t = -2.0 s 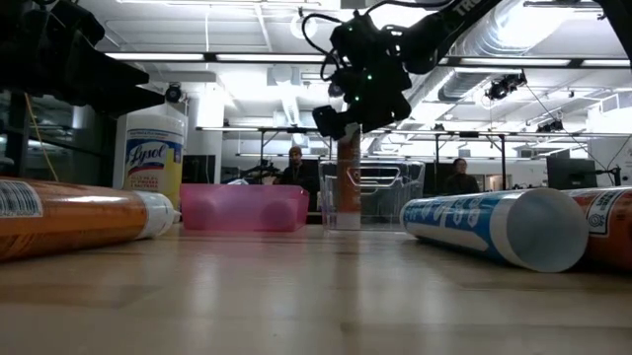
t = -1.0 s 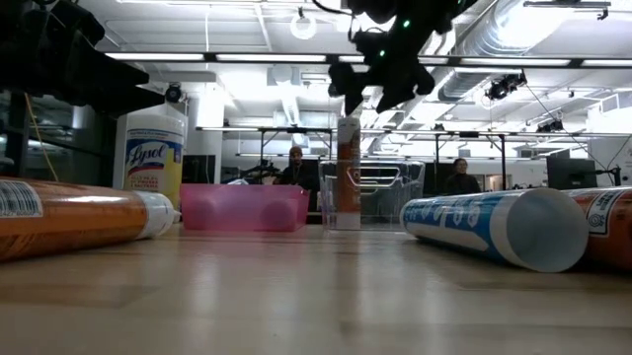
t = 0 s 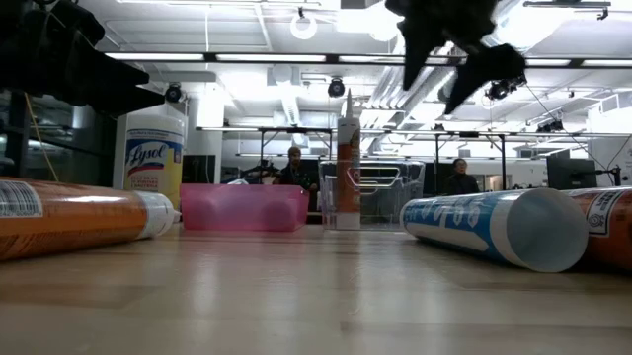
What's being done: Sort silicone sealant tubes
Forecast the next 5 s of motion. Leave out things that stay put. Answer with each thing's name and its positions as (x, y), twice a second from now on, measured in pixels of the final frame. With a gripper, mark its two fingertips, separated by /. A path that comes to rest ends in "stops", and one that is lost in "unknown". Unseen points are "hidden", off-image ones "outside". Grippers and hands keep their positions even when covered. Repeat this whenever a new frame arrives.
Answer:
orange sealant tube: (587, 224) (587, 224) (587, 224) (587, 224) (587, 224) (581, 226) (575, 228) (571, 228) stops
blue and white sealant tube: (497, 227) (497, 227) (497, 227) (497, 227) (497, 227) (484, 227) (463, 227) (435, 227) (403, 227) (376, 226) (356, 226)
robot's right gripper: (405, 92)/(442, 115) (473, 97)/(532, 112) (507, 140)/(575, 142) (510, 154)/(578, 153) (511, 190)/(579, 188) (493, 221)/(559, 224) (496, 232)/(565, 232) (489, 254)/(560, 253) (485, 260)/(558, 260) (489, 260)/(540, 260) (482, 258)/(525, 259)

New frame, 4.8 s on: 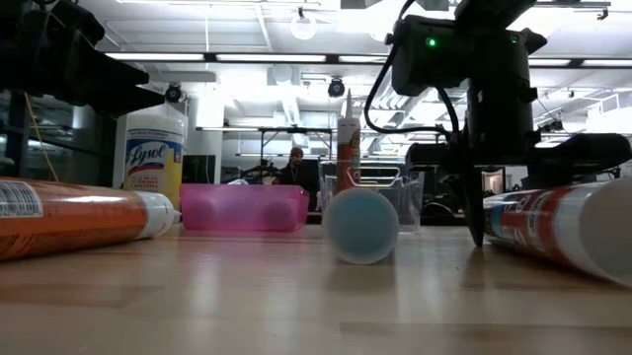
orange sealant tube: (567, 227) (567, 227) (542, 204) (419, 150) (340, 86) (364, 34) (382, 44) (382, 81) (381, 102) (391, 118) (389, 129)
blue and white sealant tube: (360, 226) (349, 226) (351, 226) (360, 226) (378, 226) (399, 227) (420, 227) (432, 227) (428, 227) (413, 227) (400, 227)
robot's right gripper: (486, 259)/(531, 259) (477, 258)/(519, 260) (437, 223)/(475, 233) (330, 134)/(358, 165) (312, 28)/(330, 54) outside (355, 5)/(373, 12) (362, 49)/(377, 54) (358, 62)/(367, 67) (370, 83)/(376, 86) (379, 91)/(384, 97)

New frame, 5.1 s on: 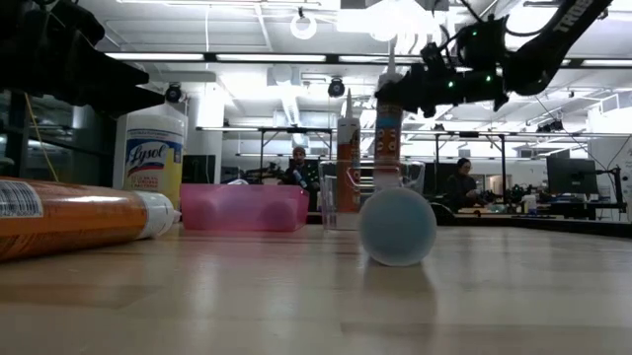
orange sealant tube: (388, 131) (382, 154) (379, 167) (379, 170) (379, 171) (380, 171) (382, 171) (382, 171) stops
robot's right gripper: (375, 95)/(380, 100) (371, 126)/(376, 131) (363, 136)/(369, 140) (364, 141)/(369, 144) (363, 144)/(369, 147) (364, 148)/(371, 152) (361, 146)/(370, 151) (364, 140)/(374, 144) (366, 136)/(376, 140) (378, 139)/(389, 141) (387, 148)/(399, 151)

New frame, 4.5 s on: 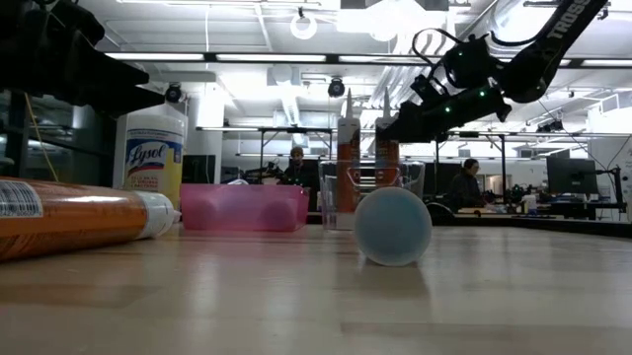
robot's right gripper: (378, 139)/(389, 141) (387, 148)/(399, 151) (403, 133)/(411, 139) (412, 110)/(416, 125) (419, 109)/(425, 134) (417, 126)/(446, 165) (382, 148)/(425, 181) (385, 153)/(432, 174) (399, 156)/(451, 175) (368, 166)/(421, 185) (363, 186)/(421, 199)

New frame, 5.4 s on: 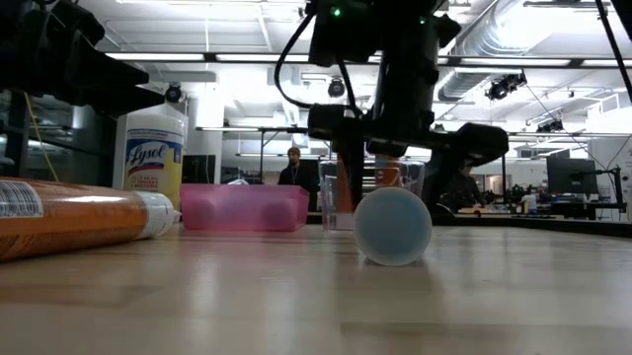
blue and white sealant tube: (393, 227) (389, 226) (392, 226) (414, 225) (430, 224) (367, 179) (289, 121) (255, 120) (239, 149) (250, 157) (242, 180)
robot's right gripper: (361, 217)/(420, 227) (357, 240)/(415, 249) (362, 247)/(419, 255) (372, 250)/(415, 256) (372, 251)/(413, 257) (308, 201)/(347, 218) (242, 103)/(269, 125) (227, 114)/(248, 131) (227, 137)/(245, 151) (239, 152)/(258, 163) (241, 156)/(260, 167)

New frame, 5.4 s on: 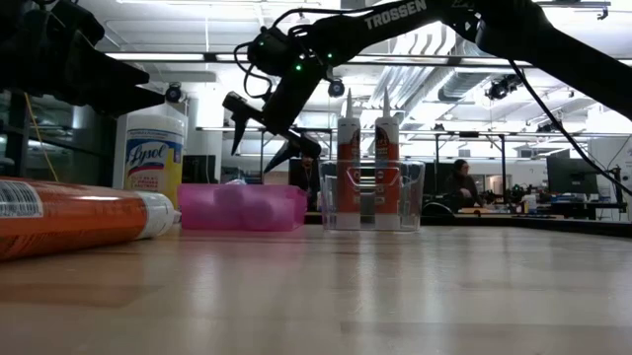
robot's right gripper: (234, 152)/(262, 169) (221, 143)/(250, 163) (205, 121)/(231, 145) (192, 135)/(216, 161) (199, 153)/(221, 178) (205, 161)/(227, 186) (195, 143)/(215, 171) (187, 123)/(206, 153) (190, 87)/(215, 118) (210, 81)/(243, 112) (239, 42)/(270, 75)

